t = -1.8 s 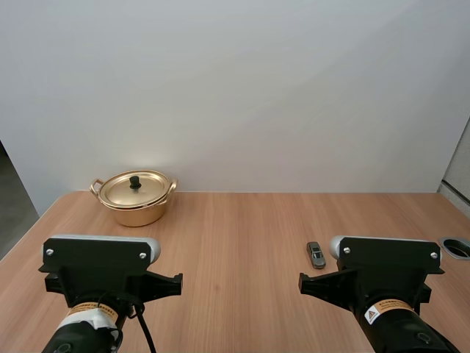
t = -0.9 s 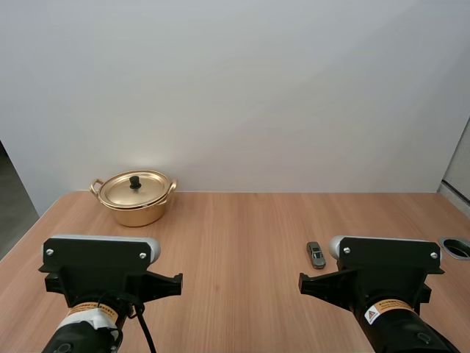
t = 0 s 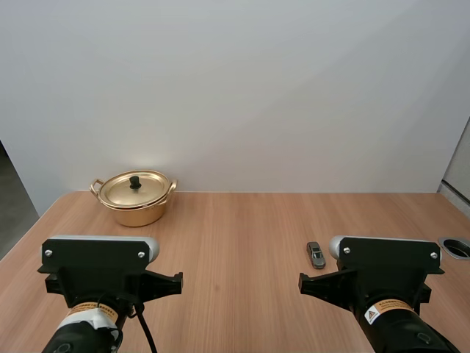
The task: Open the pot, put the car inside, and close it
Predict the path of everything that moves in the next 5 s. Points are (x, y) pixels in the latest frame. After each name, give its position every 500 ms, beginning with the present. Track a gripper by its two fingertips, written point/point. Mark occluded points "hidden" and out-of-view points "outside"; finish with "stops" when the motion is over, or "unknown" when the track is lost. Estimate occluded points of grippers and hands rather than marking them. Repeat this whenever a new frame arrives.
robot's left gripper: (135, 250)/(135, 250) (116, 193)/(116, 193) (76, 152)/(76, 152) (56, 85)/(56, 85) (72, 44)/(81, 48) (99, 113)/(136, 125) (121, 157)/(151, 164) (120, 175)/(149, 177) stops
robot's right gripper: (345, 260)/(345, 260) (356, 241)/(356, 241) (417, 151)/(417, 151) (390, 208)/(390, 208) (355, 216)/(355, 216) (355, 216)/(355, 216) (359, 216)/(359, 216) (367, 216)/(367, 216) stops

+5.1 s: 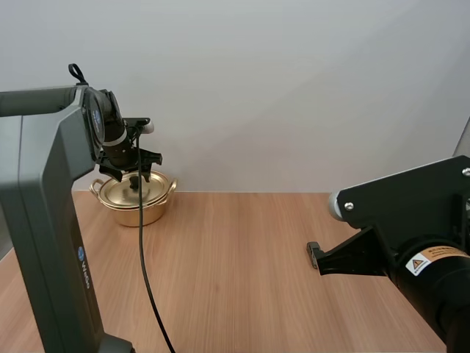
gold pot lid with black knob: (134, 188) (134, 189) (133, 189) (136, 169) (132, 91) (120, 5) (98, 0) (100, 0) (101, 0) (102, 0) hidden
small gray toy car: (316, 255) (316, 255) (316, 255) (316, 255) (316, 255) (316, 255) (316, 255) (316, 255) (316, 254) (313, 238) (239, 181)
robot's left gripper: (122, 178)/(150, 179) (124, 181)/(150, 181) (130, 182)/(142, 182) (133, 166)/(144, 166) (126, 100)/(139, 100) outside outside outside outside outside outside
robot's right gripper: (366, 216)/(366, 216) (366, 216)/(366, 216) (366, 216)/(366, 216) (365, 216)/(365, 216) (360, 215)/(360, 215) (338, 201)/(358, 196) (316, 197)/(343, 193) (306, 244)/(330, 241) (306, 251)/(329, 249) (308, 242)/(321, 240) (240, 178)/(249, 174)

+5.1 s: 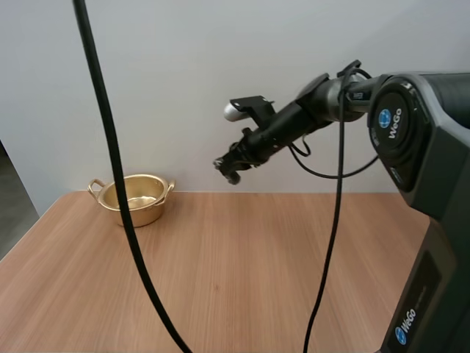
gold pot lid with black knob: hidden hidden hidden hidden hidden (51, 40) (85, 103) (113, 157) (129, 177) (131, 183) (130, 187)
small gray toy car: (228, 172) (135, 157) (136, 174) (137, 191) (142, 202) (142, 202) (142, 202) (142, 202) (142, 202) hidden hidden
robot's left gripper: outside outside outside outside outside outside (81, 89)/(98, 92) (110, 150)/(122, 152) (128, 160)/(139, 161) (128, 172)/(139, 173) (128, 177)/(138, 178)
robot's right gripper: (229, 173)/(239, 170) (126, 153)/(137, 148) (123, 183)/(133, 177) (130, 191)/(139, 183) (133, 189)/(140, 182) (152, 145)/(152, 145) (250, 70)/(250, 70) outside outside outside outside

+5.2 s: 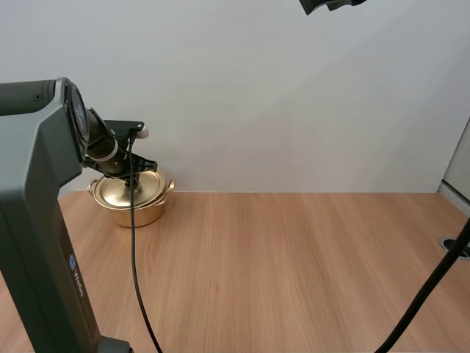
robot's left gripper: (128, 177)/(138, 178) (117, 170)/(145, 172) (99, 89)/(135, 87) (113, 65)/(157, 60) (104, 122)/(154, 124) (78, 145)/(141, 155) (84, 163)/(141, 160) (96, 158)/(153, 164) (125, 222)/(171, 226) (118, 250)/(163, 250) (108, 255)/(153, 247)
robot's right gripper: outside outside outside (323, 31)/(323, 31) (347, 16)/(347, 16) (362, 130)/(362, 130) (308, 172)/(308, 172) (323, 199)/(323, 199) (344, 232)/(344, 232) (333, 260)/(333, 260) (330, 260)/(330, 260)

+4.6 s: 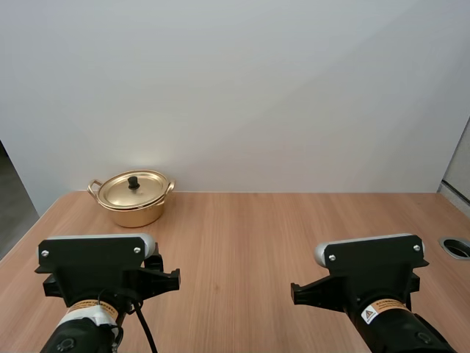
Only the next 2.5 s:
robot's left gripper: (109, 252)/(155, 250) (108, 255)/(153, 247) (111, 254)/(151, 247) (131, 250)/(131, 250) stops

